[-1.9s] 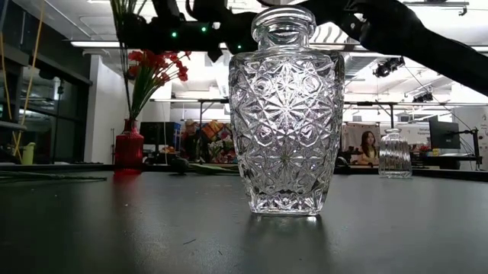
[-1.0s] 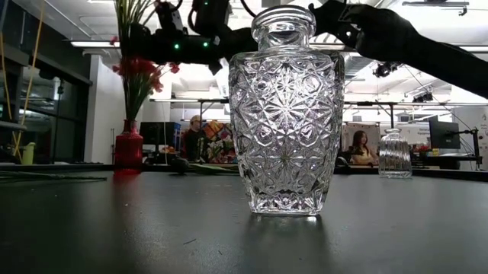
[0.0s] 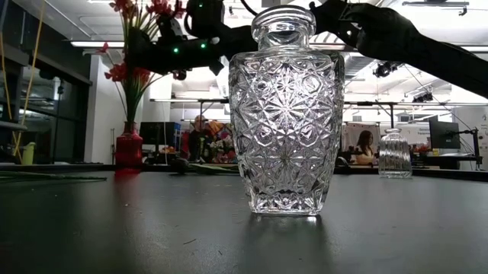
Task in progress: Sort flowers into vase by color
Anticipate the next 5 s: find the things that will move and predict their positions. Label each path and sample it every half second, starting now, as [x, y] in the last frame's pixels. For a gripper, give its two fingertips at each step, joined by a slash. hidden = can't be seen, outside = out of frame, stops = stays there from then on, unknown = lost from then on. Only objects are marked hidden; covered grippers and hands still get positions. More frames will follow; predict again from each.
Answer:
red flower bunch: [140, 50] [143, 53] [144, 53] [147, 54] [149, 56] [153, 57] [153, 58] [153, 58] [152, 58] [153, 60] [156, 65]
left gripper: outside outside [59, 75]/[91, 25] [89, 108]/[114, 66] [101, 115]/[127, 84] [108, 121]/[130, 95] [112, 128]/[135, 105] [114, 129]/[135, 107] [116, 129]/[135, 106] [120, 129]/[136, 106] [129, 127]/[138, 109]
right gripper: [127, 56]/[130, 38] [132, 57]/[135, 37] [132, 57]/[135, 37] [135, 59]/[138, 39] [136, 61]/[140, 41] [140, 63]/[143, 43] [141, 63]/[145, 43] [140, 64]/[144, 44] [139, 64]/[144, 44] [141, 70]/[145, 48] [145, 82]/[150, 57]

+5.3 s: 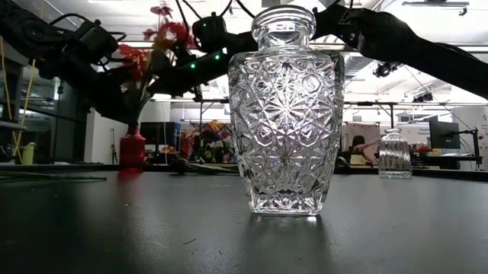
red glass vase: [132, 147] [127, 147] [127, 147] [126, 147] [125, 147] [124, 148] [124, 148] [123, 148] [122, 148] [123, 148] [127, 146]
red flower bunch: [136, 86] [136, 85] [134, 84] [134, 84] [135, 83] [138, 81] [137, 81] [138, 80] [139, 79] [139, 78] [137, 75]
left gripper: [135, 126]/[140, 111] [130, 110]/[137, 97] [112, 113]/[130, 88] [115, 117]/[133, 95] [120, 120]/[136, 102] [129, 122]/[137, 108] [127, 128]/[135, 114] [127, 128]/[135, 114] [128, 127]/[136, 114] [129, 120]/[137, 108] [131, 103]/[140, 92]
right gripper: [148, 89]/[152, 62] [149, 90]/[153, 64] [149, 90]/[153, 64] [149, 90]/[154, 64] [148, 90]/[154, 63] [147, 91]/[153, 64] [145, 90]/[150, 63] [143, 94]/[149, 67] [141, 97]/[148, 70] [142, 98]/[148, 70] [146, 94]/[150, 66]

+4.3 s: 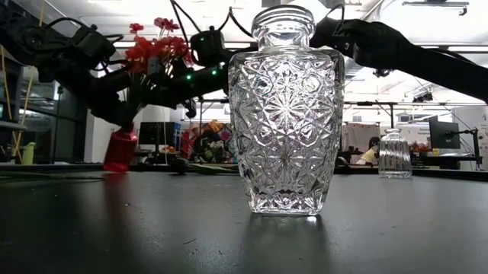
red flower bunch: [154, 77] [151, 73] [147, 69] [147, 62] [149, 64] stops
red flower bunch: [140, 79] [138, 76] [135, 73] [136, 70] [138, 75] stops
left gripper: [128, 127]/[136, 114] [130, 110]/[139, 99] [133, 93]/[142, 83] [131, 87]/[141, 76] [118, 82]/[128, 59] [118, 77]/[126, 48] [122, 75]/[121, 33] [126, 69]/[117, 21] [116, 54]/[111, 38] [113, 48]/[109, 45] [113, 48]/[109, 45]
right gripper: [140, 99]/[148, 72] [144, 96]/[149, 68] [149, 92]/[150, 63] [148, 91]/[149, 67] [159, 88]/[149, 73] [183, 89]/[174, 82] [230, 112]/[224, 105] [250, 130]/[241, 123] [240, 154]/[225, 150] [236, 166]/[220, 163] [233, 168]/[220, 166]

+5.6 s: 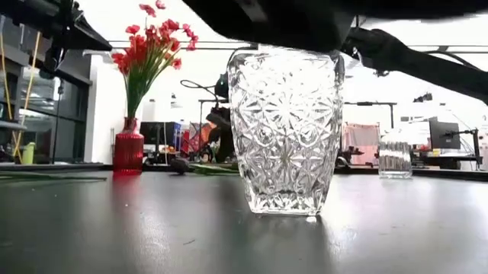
left gripper: [112, 49]/[109, 46] [112, 49]/[109, 46] [112, 49]/[109, 46] [113, 49]/[109, 46] [112, 50]/[109, 47] [111, 52]/[108, 48] [111, 52]/[108, 49] [112, 51]/[109, 48] [110, 49]/[107, 46] [102, 39]/[100, 28] [134, 19]/[136, 9]
right gripper: [230, 164]/[218, 162] [230, 161]/[214, 157] [221, 159]/[201, 152] [234, 135]/[220, 129] [280, 122]/[268, 115] [336, 126]/[324, 118] [402, 137]/[390, 127] [467, 149]/[448, 145] [367, 139]/[352, 128] [315, 125]/[303, 108] [297, 116]/[285, 97]

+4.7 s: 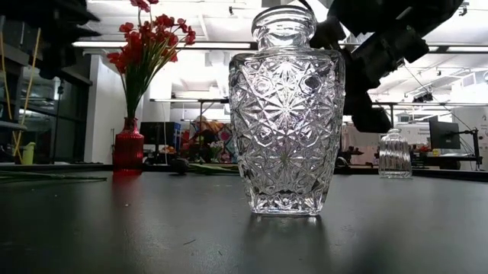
green-stemmed flower bunch: [38, 177] [38, 177] [38, 177] [38, 177] [38, 177] [38, 177] [38, 177] [30, 177] [17, 177] [4, 169] [61, 24]
left gripper: [101, 34]/[100, 20] [156, 9]/[161, 2] outside outside outside [3, 155]/[0, 152] [5, 159]/[0, 157] [5, 165]/[0, 164] [2, 171]/[0, 170] [0, 167]/[0, 166] outside
right gripper: [301, 122]/[290, 103] [294, 112]/[282, 93] [290, 108]/[278, 90] [286, 93]/[276, 76] [271, 59]/[267, 46] [271, 60]/[267, 47] [271, 62]/[267, 49] [271, 62]/[267, 49] [271, 62]/[267, 49] [271, 62]/[267, 49] [284, 6]/[279, 0]

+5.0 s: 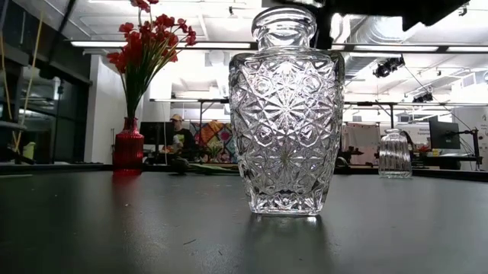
green-stemmed flower bunch: [61, 24] hidden hidden [284, 3] [278, 18] [285, 50] [284, 82] [286, 87] [288, 91] stops

